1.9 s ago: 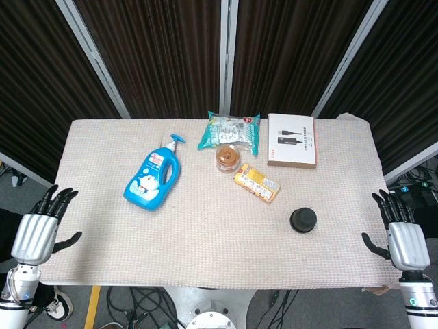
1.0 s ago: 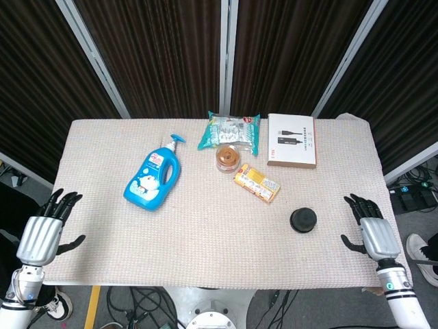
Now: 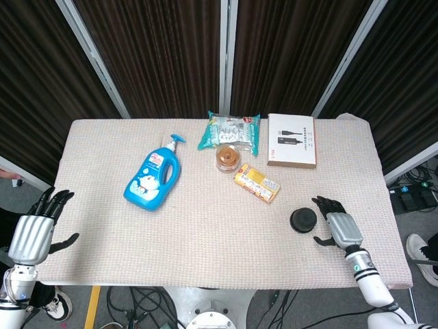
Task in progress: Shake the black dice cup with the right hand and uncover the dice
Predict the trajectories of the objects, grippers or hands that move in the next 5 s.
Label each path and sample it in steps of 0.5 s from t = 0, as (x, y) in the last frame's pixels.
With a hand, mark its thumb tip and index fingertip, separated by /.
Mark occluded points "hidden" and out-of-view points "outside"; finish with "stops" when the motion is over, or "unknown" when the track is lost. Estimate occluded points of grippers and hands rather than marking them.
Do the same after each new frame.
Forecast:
black dice cup cover: (304, 219) (304, 219) (304, 219) (304, 219) (303, 218) (304, 215) (306, 206) (311, 190) (304, 184) (317, 181) (347, 177)
black dice cup base: (302, 221) (302, 221) (302, 221) (302, 221) (302, 220) (303, 217) (305, 208) (308, 190) (301, 184) (314, 180) (344, 176)
right robot hand: (314, 238)/(312, 199) (308, 236)/(305, 199) (303, 235)/(300, 198) (302, 235)/(300, 198) (302, 232)/(301, 197) (303, 229)/(303, 197) (305, 221)/(304, 191) (307, 207)/(310, 172) (300, 202)/(301, 165) (312, 199)/(314, 163) (340, 196)/(349, 158)

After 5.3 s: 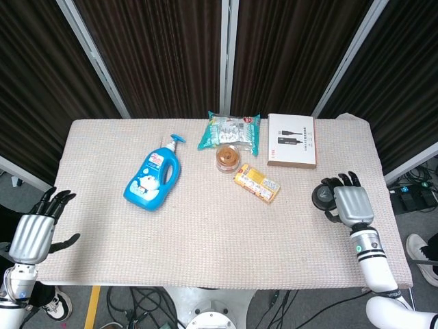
black dice cup cover: (326, 197) (304, 180) (292, 173) (269, 180) (298, 184) (296, 187) (271, 188) (290, 181) (285, 192) (275, 202) (275, 204)
black dice cup base: (324, 197) (302, 181) (291, 174) (268, 181) (297, 185) (295, 188) (270, 189) (289, 183) (284, 194) (274, 203) (274, 204)
right robot hand: (326, 212)/(322, 181) (302, 196)/(301, 164) (290, 190)/(290, 157) (269, 195)/(264, 164) (298, 199)/(294, 168) (295, 202)/(293, 171) (271, 203)/(266, 173) (290, 197)/(285, 166) (284, 207)/(281, 177) (276, 216)/(270, 187) (276, 218)/(270, 189)

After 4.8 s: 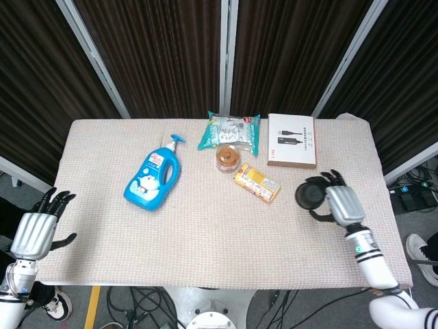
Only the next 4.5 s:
black dice cup cover: (310, 195) (270, 210) (290, 214) (291, 219) (292, 222) (293, 223) (293, 217) (327, 210) (320, 213) (320, 212)
black dice cup base: (309, 196) (269, 211) (289, 216) (290, 220) (291, 223) stops
right robot hand: (310, 210)/(306, 180) (272, 224)/(265, 195) (291, 229)/(285, 200) (293, 233)/(288, 203) (294, 237)/(290, 202) (294, 236)/(288, 202) (292, 230)/(290, 203) (324, 221)/(326, 196) (329, 222)/(336, 179) (337, 216)/(348, 168)

